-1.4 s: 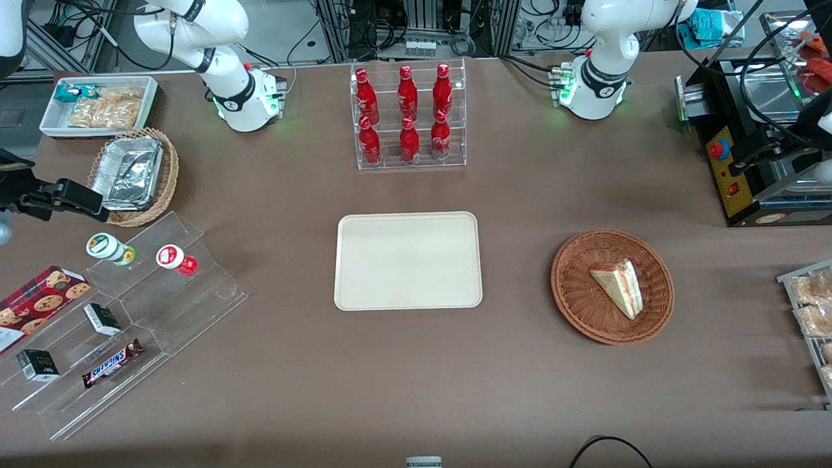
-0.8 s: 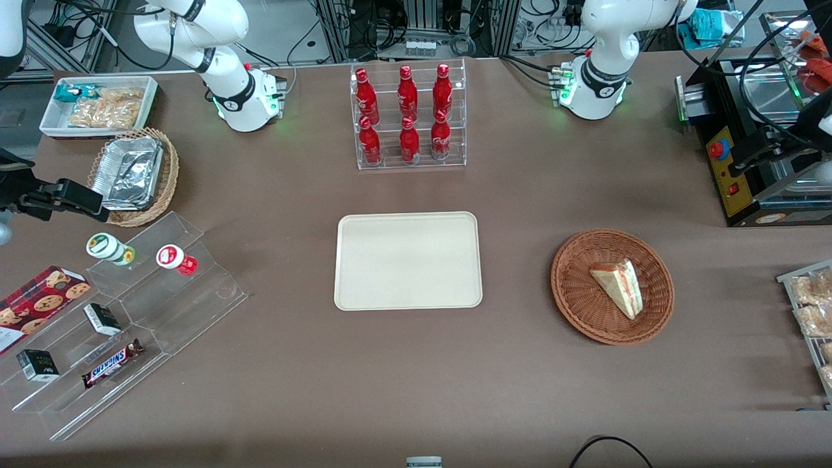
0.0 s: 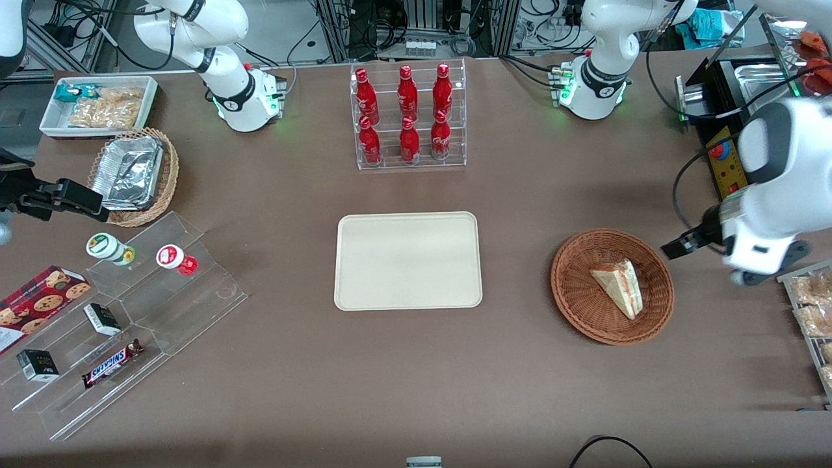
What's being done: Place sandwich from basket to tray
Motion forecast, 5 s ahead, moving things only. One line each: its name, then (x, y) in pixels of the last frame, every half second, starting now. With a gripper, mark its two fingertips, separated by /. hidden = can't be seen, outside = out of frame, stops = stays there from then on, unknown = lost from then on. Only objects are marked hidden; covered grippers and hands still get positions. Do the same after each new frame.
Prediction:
wrapped triangular sandwich: (619, 286) (619, 286) (619, 286) (619, 286) (594, 286) (485, 276) (421, 270) (415, 268) (408, 265) stops
gripper: (666, 250)/(702, 229) (627, 281)/(654, 256) (613, 283)/(639, 259) (609, 283)/(625, 268) (585, 276)/(595, 270) (477, 254)/(490, 250) (416, 253)/(428, 251) (402, 256)/(416, 254) (402, 256)/(438, 251) (492, 246)/(538, 239) (612, 221)/(663, 210)

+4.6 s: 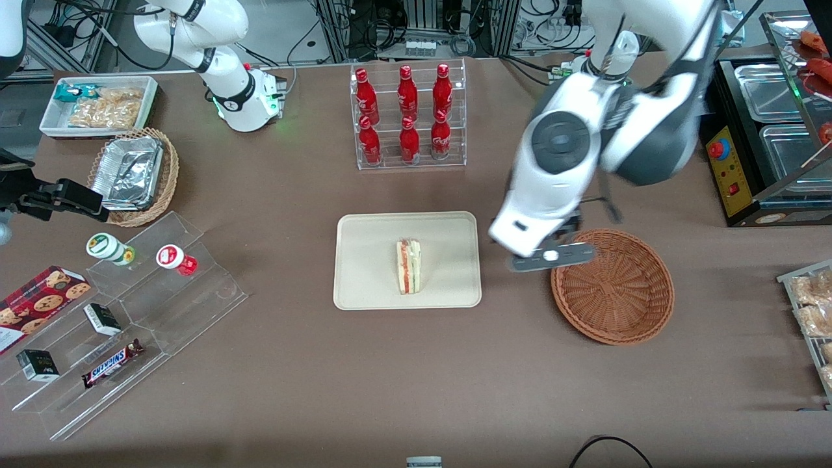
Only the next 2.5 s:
gripper: (510, 242)/(556, 235) (626, 217)/(677, 206) (673, 208)/(725, 197) (680, 204)/(732, 193) (692, 176)/(746, 164) (688, 173)/(743, 166)

